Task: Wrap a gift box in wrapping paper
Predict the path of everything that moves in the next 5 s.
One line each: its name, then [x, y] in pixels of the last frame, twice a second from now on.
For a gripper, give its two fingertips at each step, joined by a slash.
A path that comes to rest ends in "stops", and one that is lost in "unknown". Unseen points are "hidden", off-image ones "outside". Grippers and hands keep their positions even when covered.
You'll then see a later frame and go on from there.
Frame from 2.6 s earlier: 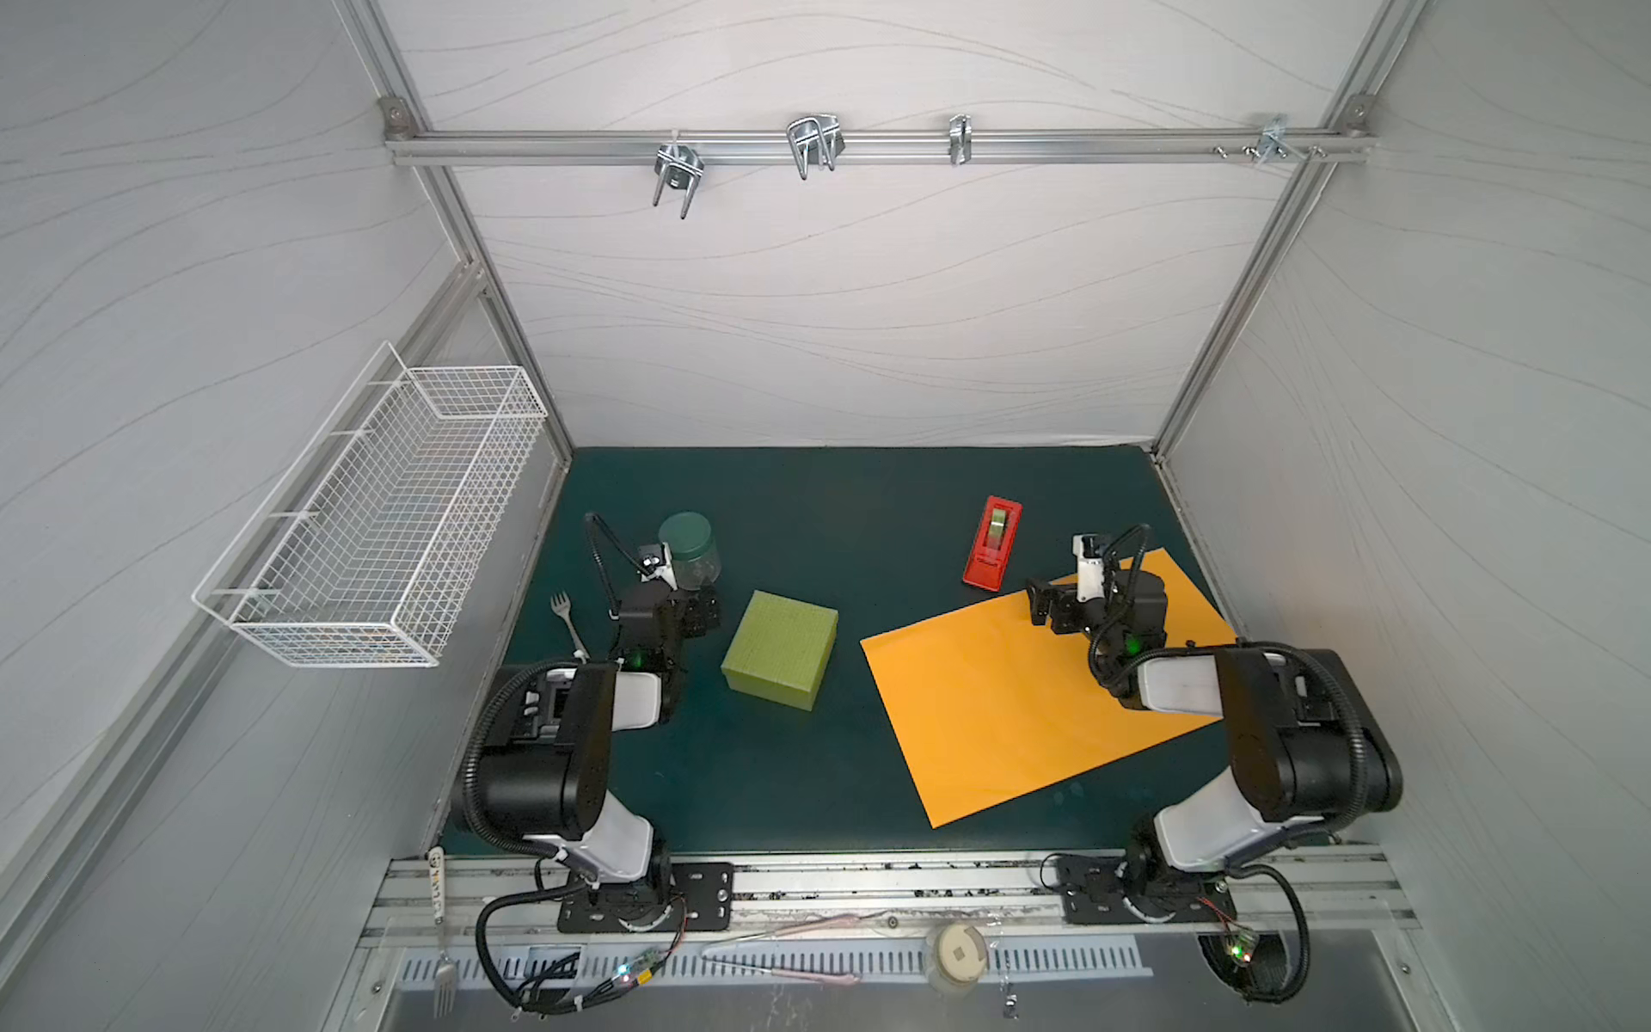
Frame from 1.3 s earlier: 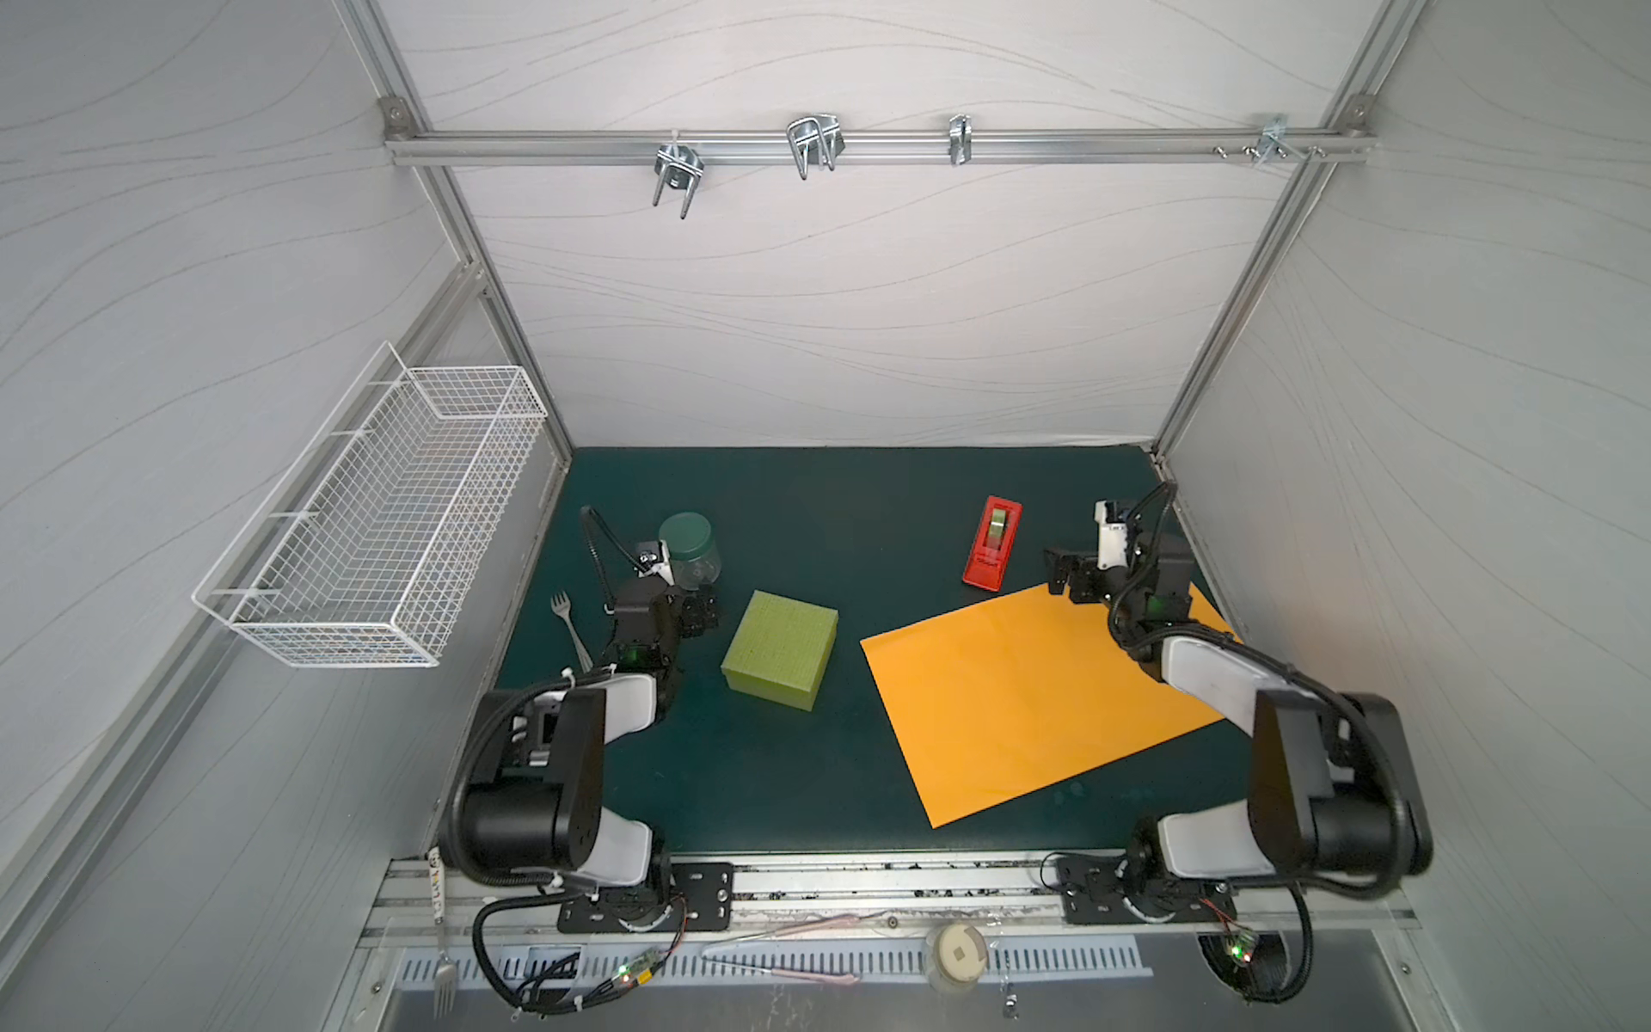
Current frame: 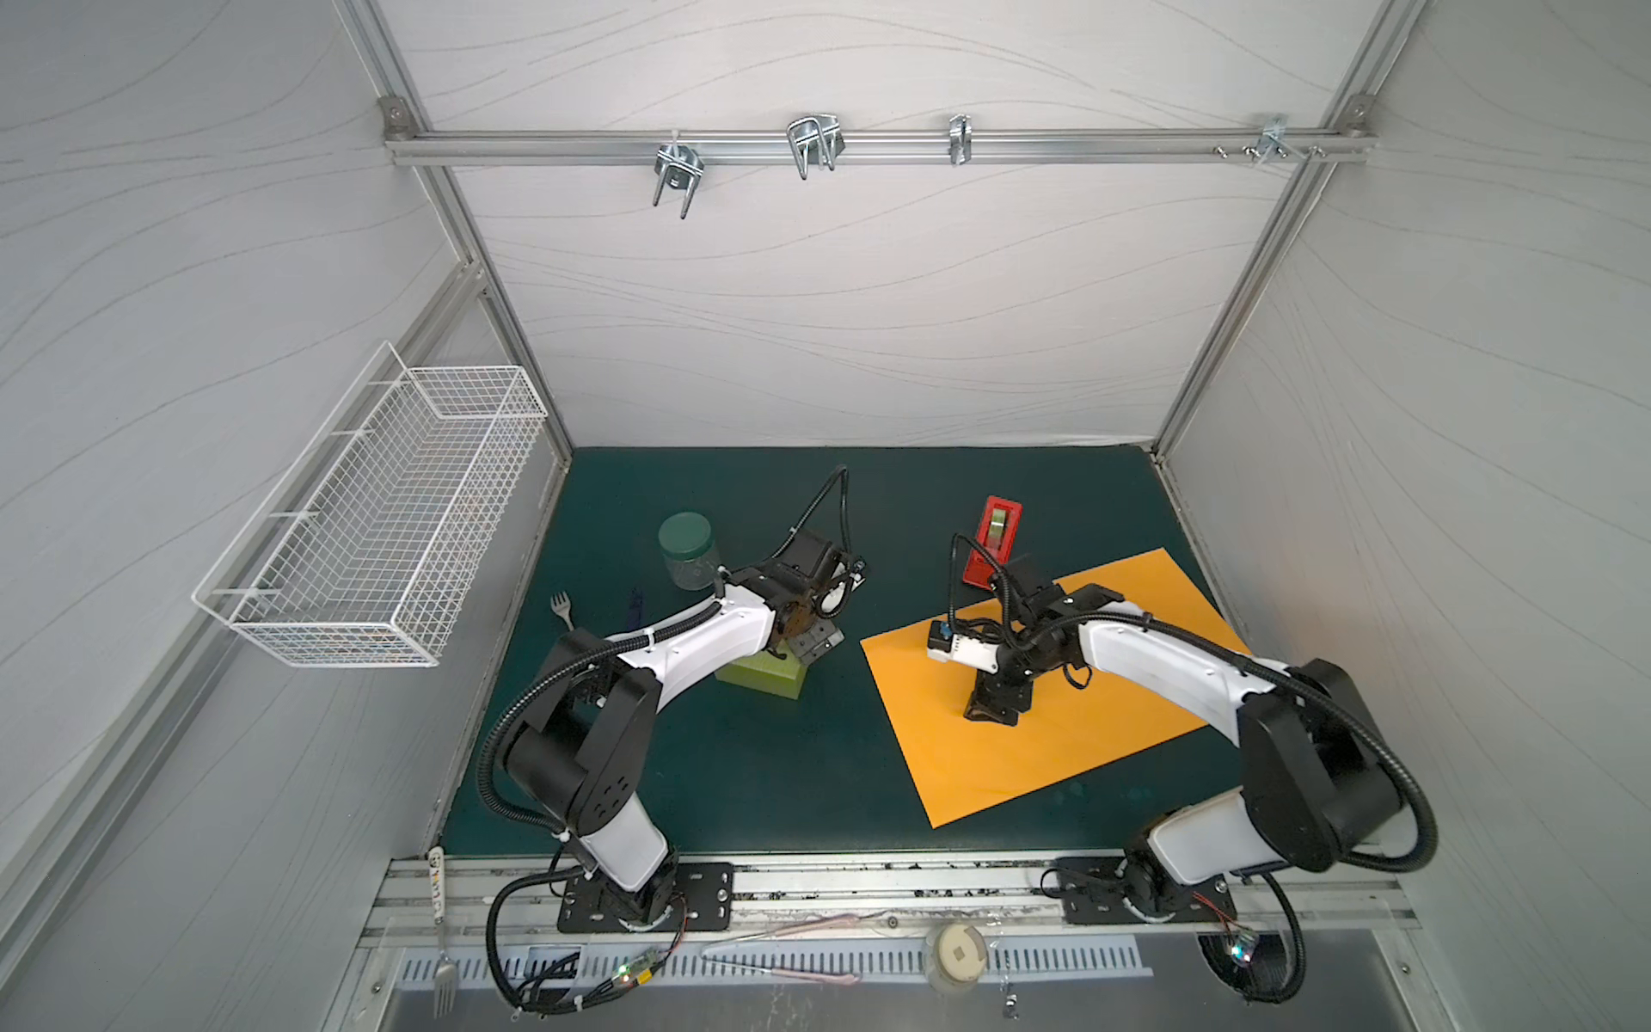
green gift box: [769, 642] [745, 638] [729, 635] [725, 635] [725, 635] [725, 635] [725, 632] [725, 630] [727, 627] [740, 627] [815, 627]
orange wrapping paper: [1047, 684] [1041, 684] [1036, 685] [1032, 689] [1012, 683] [962, 668] [962, 681] [962, 694] stops
left gripper: [802, 663]/[823, 648] [746, 661]/[765, 630] [754, 666]/[776, 631] [859, 681]/[893, 660] [835, 664]/[866, 642] [795, 627]/[820, 601] [755, 629]/[771, 608] [715, 632]/[722, 615] [710, 634]/[715, 618] [720, 637]/[722, 622] [789, 632]/[795, 619]
right gripper: [1011, 725]/[970, 715] [960, 702]/[920, 699] [970, 681]/[932, 677] [1073, 660]/[1037, 648] [1074, 686]/[1040, 677] [1024, 691]/[991, 686] [913, 681]/[876, 679] [801, 670]/[761, 672] [780, 664]/[740, 667] [795, 660]/[751, 666] [875, 671]/[828, 671]

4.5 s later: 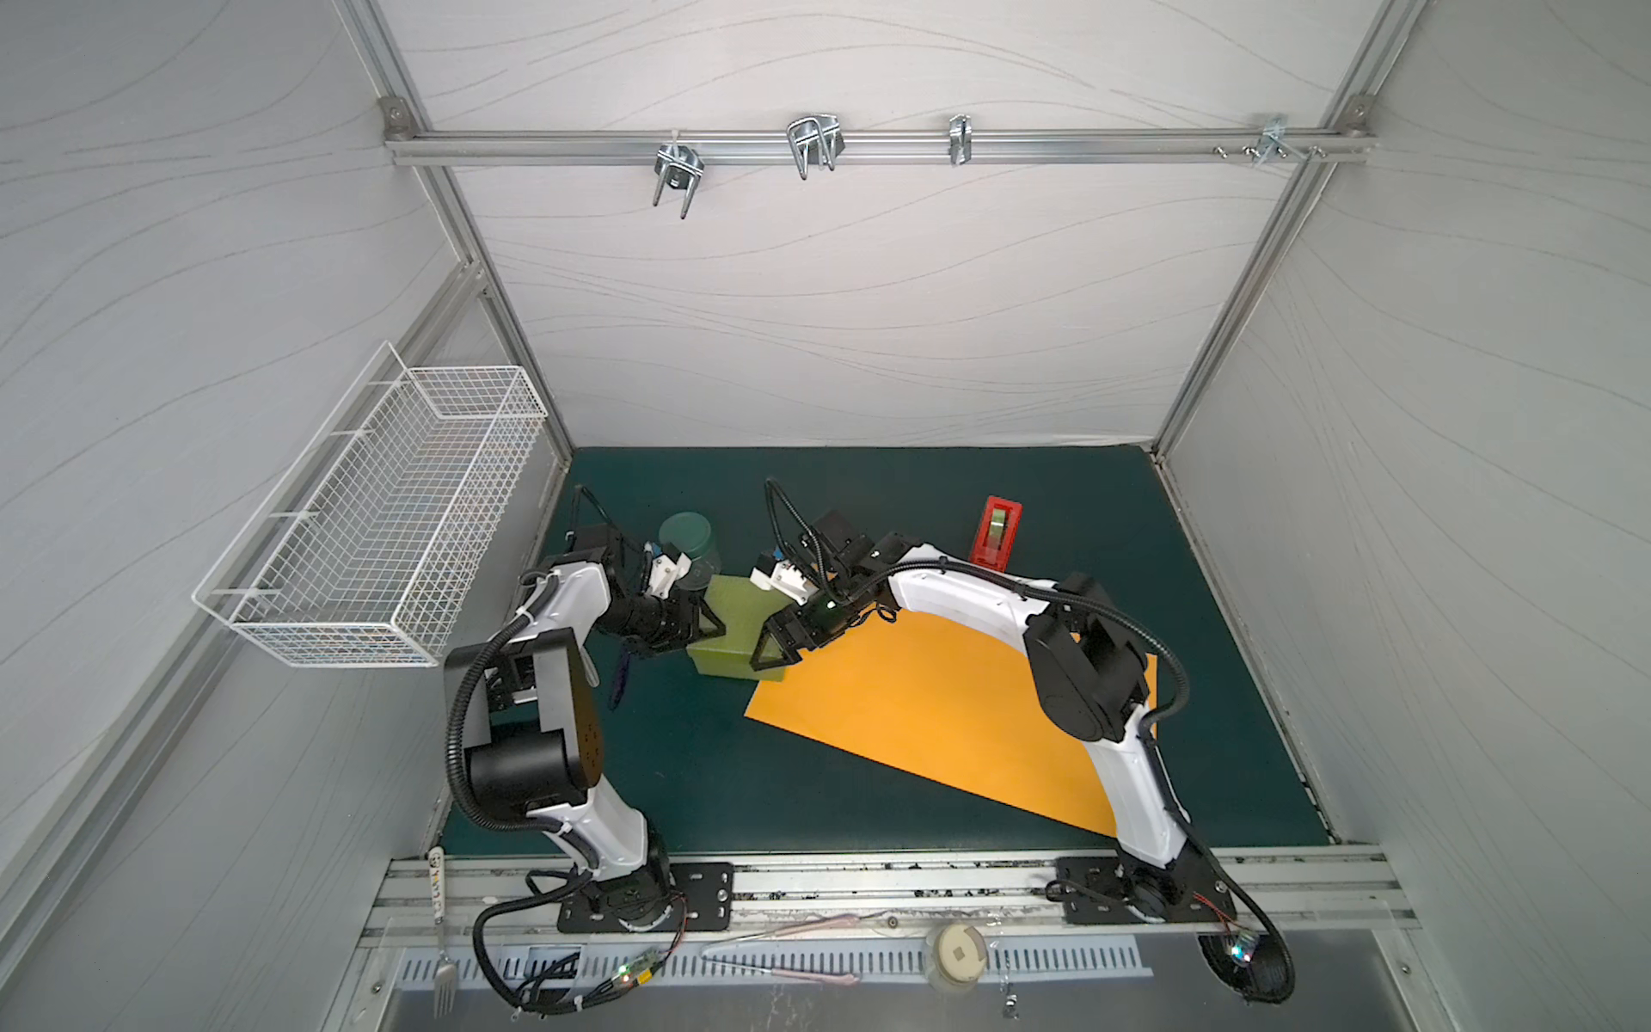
green gift box: [740, 627] [815, 627] [857, 635] [859, 636] [861, 637] [877, 648] [892, 656] [895, 658] [895, 658] [892, 658] [869, 661]
orange wrapping paper: [962, 697] [962, 697] [962, 697] [962, 697] [962, 697] [962, 697] [962, 697] [962, 697] [962, 697] [957, 694] [930, 681]
left gripper: [720, 637]/[722, 622] [789, 632]/[795, 619] [833, 653]/[828, 630] [839, 645]/[835, 624] [845, 636]/[842, 618] [859, 646]/[855, 625] [828, 633]/[829, 616] [815, 601]/[823, 588] [818, 593]/[825, 583] [803, 596]/[813, 587] [756, 620]/[767, 613]
right gripper: [795, 660]/[751, 666] [875, 671]/[828, 671] [962, 681]/[916, 673] [1000, 689]/[959, 682] [1037, 698]/[1003, 690] [1038, 684]/[1005, 674] [1014, 677]/[972, 665] [1050, 681]/[1011, 666] stops

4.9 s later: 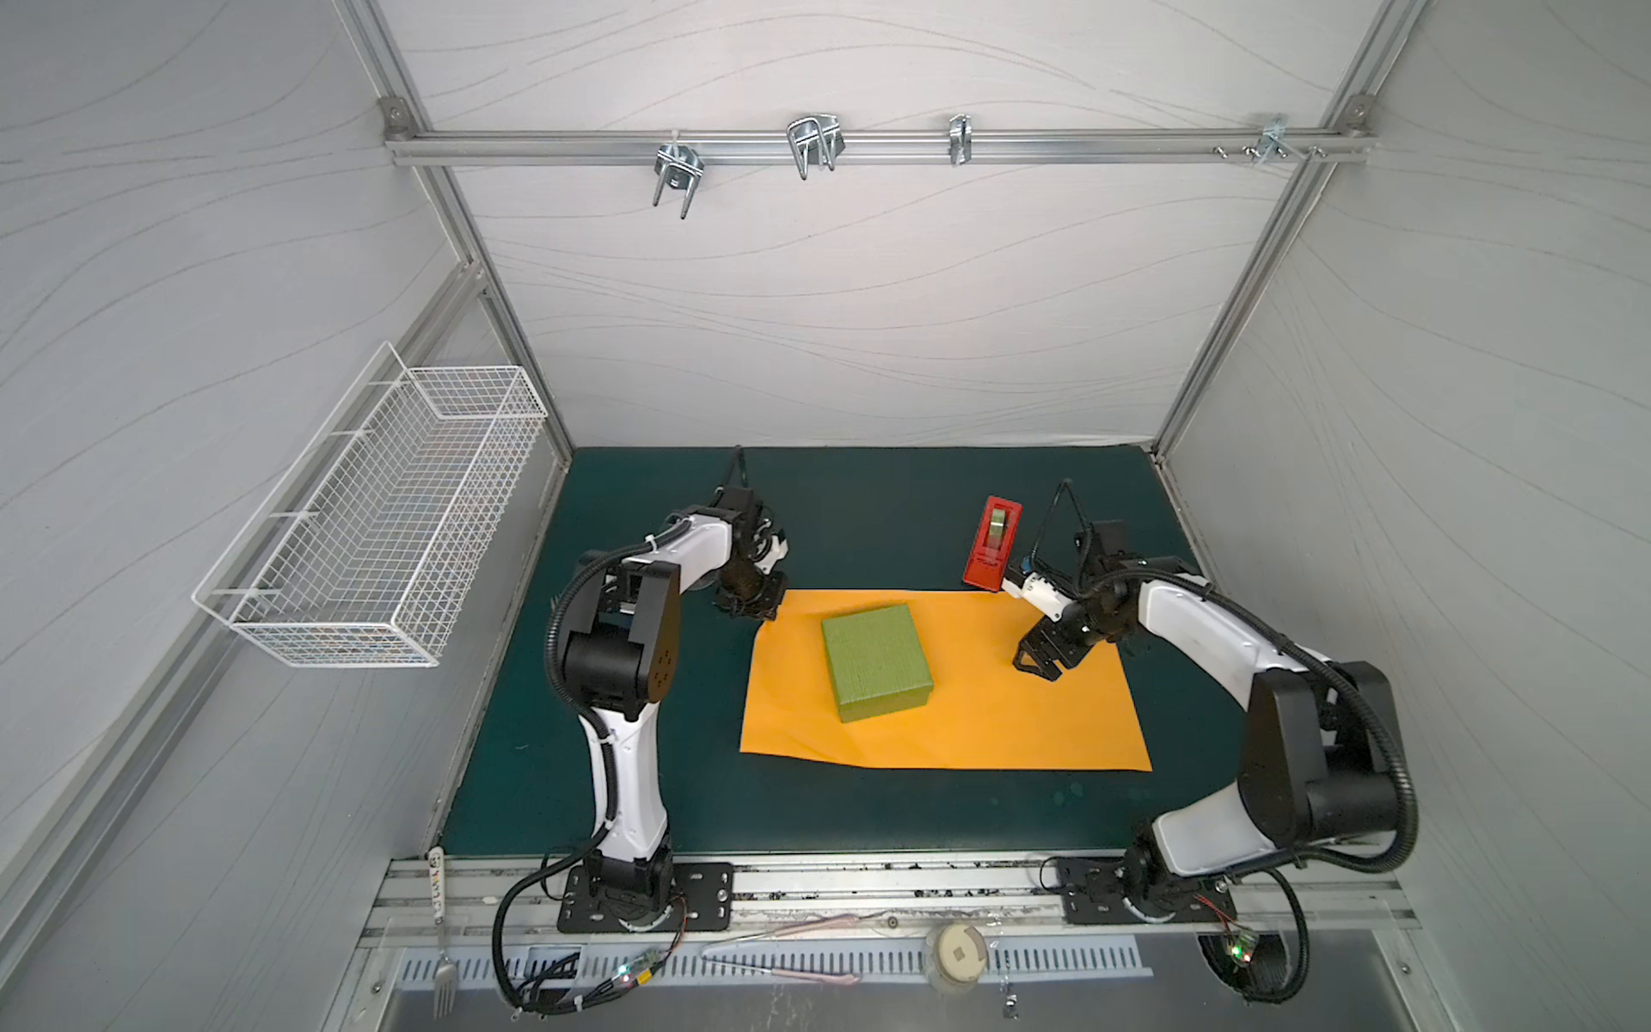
green gift box: [877, 660] [838, 663] [846, 663] [854, 663] [878, 663] [893, 663] stops
orange wrapping paper: [936, 681] [903, 681] stops
left gripper: [764, 619]/[774, 611] [727, 624]/[738, 619] [757, 645]/[770, 636] [787, 666]/[802, 653] [816, 667]/[830, 655] [835, 670]/[846, 657] [840, 671]/[849, 658] [825, 662]/[834, 649] [814, 655]/[824, 642] [819, 672]/[830, 660] [829, 690]/[842, 680]
right gripper: [1053, 681]/[1016, 666] [1024, 686]/[985, 673] [1036, 686]/[1001, 676] [1047, 686]/[1016, 679] [1046, 684]/[1016, 677] [1052, 673]/[1024, 665] [1065, 658]/[1039, 650] [1073, 653]/[1058, 648] stops

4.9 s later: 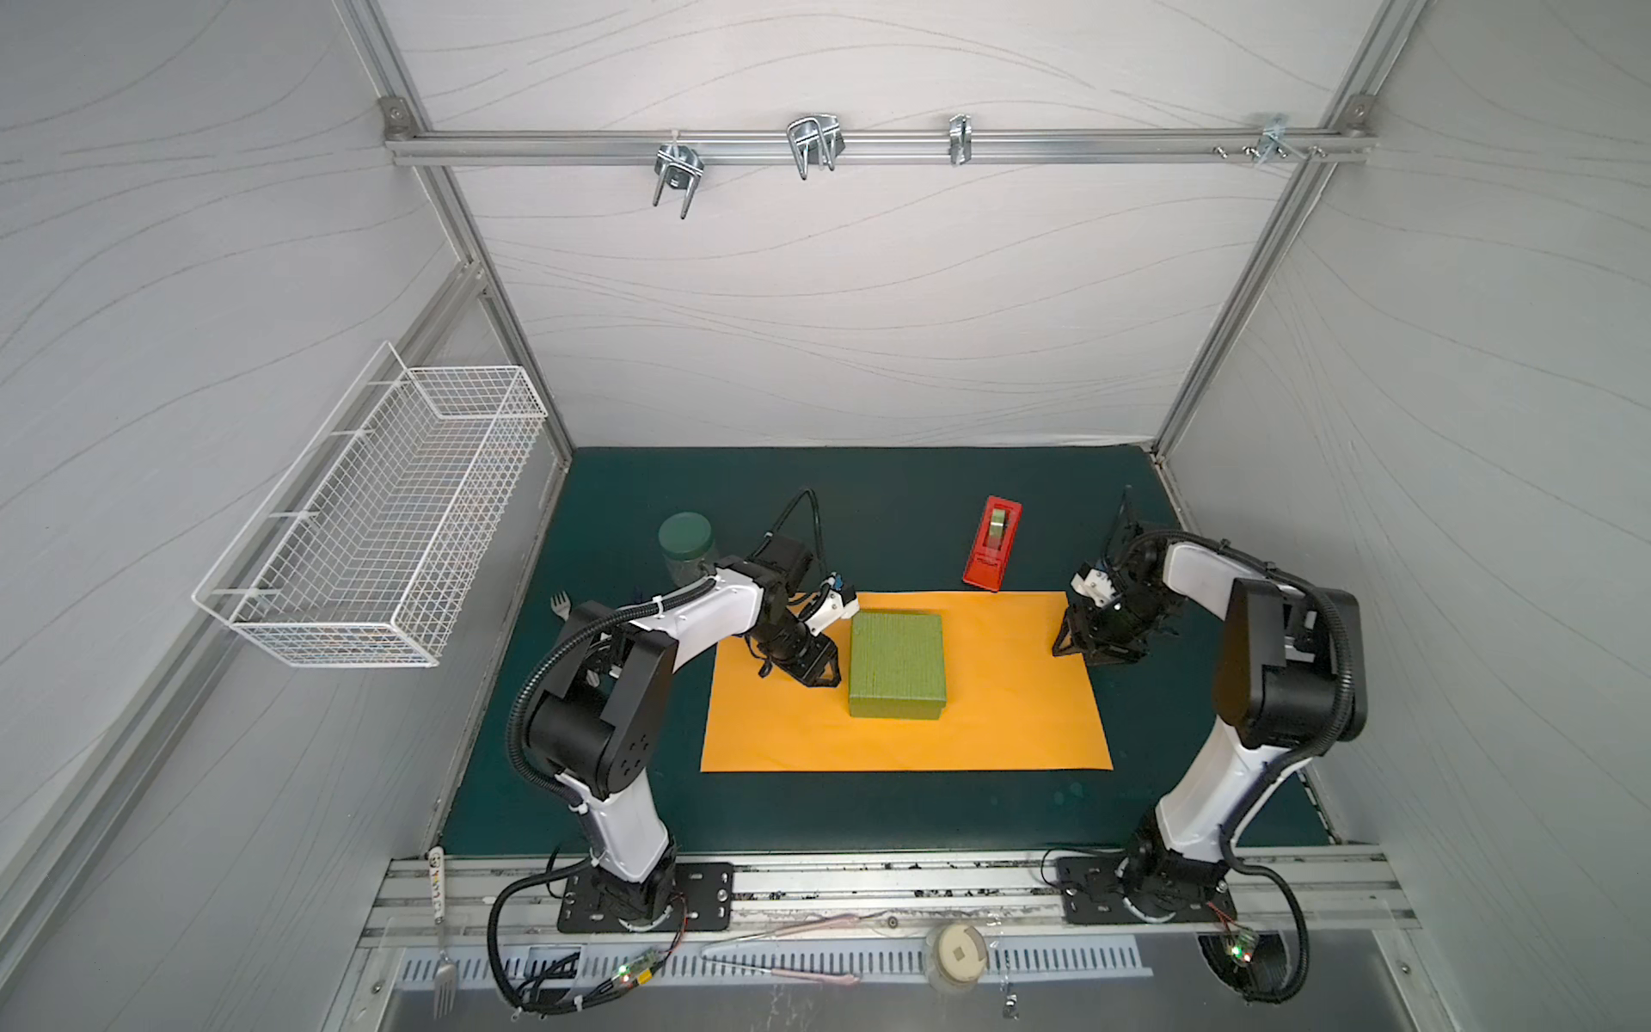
left gripper: [828, 686]/[838, 676] [835, 717]/[867, 708] [848, 736]/[894, 731] [865, 720]/[909, 717] [874, 724]/[918, 718] [867, 715]/[908, 699] stops
right gripper: [1065, 655]/[1053, 653] [1065, 655]/[1053, 653] [1066, 655]/[1053, 652] [1068, 655]/[1055, 650] [1070, 655]/[1057, 652] [1060, 650]/[1045, 645] [1060, 646]/[1045, 640] [1060, 642]/[1045, 635] [1063, 632]/[1049, 626] [1057, 629]/[1046, 622] [1042, 628]/[1034, 620]

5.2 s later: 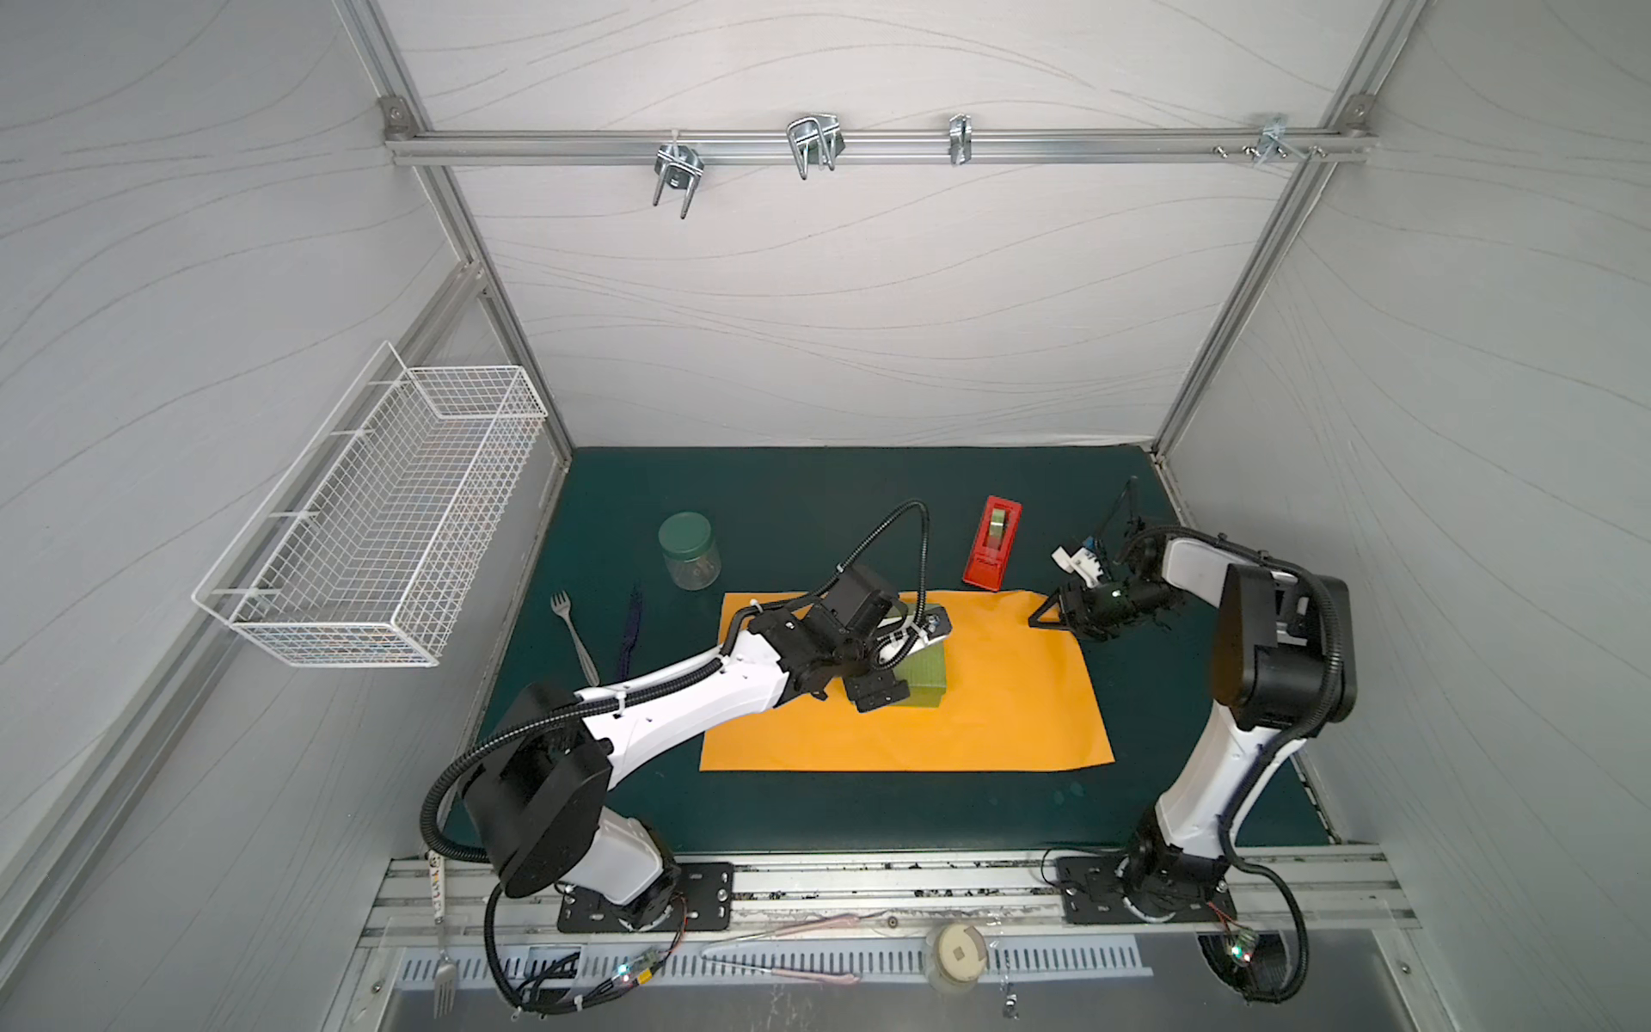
orange wrapping paper: [903, 681] [897, 680] [892, 679] [887, 679] [887, 679] [883, 679] [875, 679] [868, 679] [864, 679] stops
left gripper: [864, 712]/[908, 697] [876, 697]/[916, 678] [888, 683]/[925, 660] [899, 666]/[932, 641] [907, 644]/[933, 622] [925, 630]/[949, 611] [948, 623]/[975, 605] [971, 616]/[996, 601] [987, 614]/[998, 602] [986, 614]/[991, 606] [952, 613]/[955, 605]
right gripper: [1037, 627]/[1029, 619] [1029, 631]/[1021, 623] [1020, 634]/[1013, 627] [1015, 638]/[1007, 630] [1020, 641]/[1012, 633] [1015, 642]/[1007, 635] [1004, 642]/[997, 635] [995, 643]/[987, 635] [991, 645]/[983, 637] [998, 641]/[990, 634] [1021, 628]/[1011, 620]

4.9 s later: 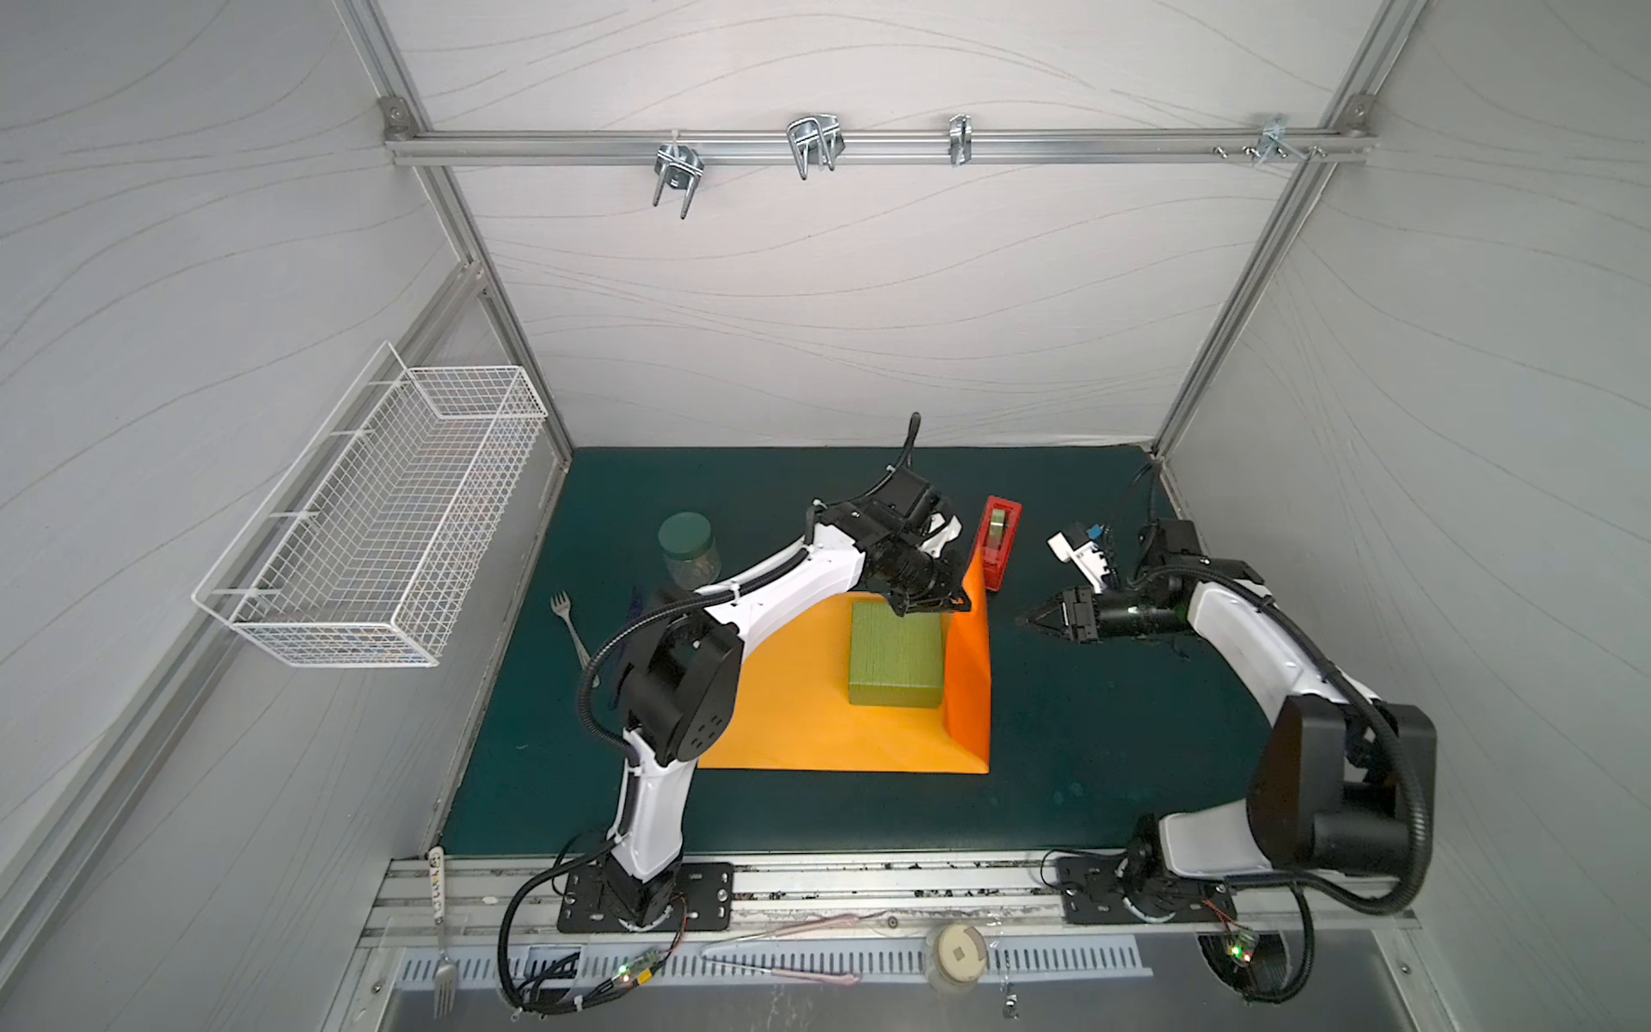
left gripper: [967, 611]/[970, 604] [893, 619]/[898, 611] [871, 622]/[876, 614] [853, 625]/[858, 617] stops
right gripper: [1027, 627]/[1016, 619] [998, 632]/[991, 624] [960, 638]/[952, 630] [926, 642]/[919, 635] [913, 642]/[907, 635] stops

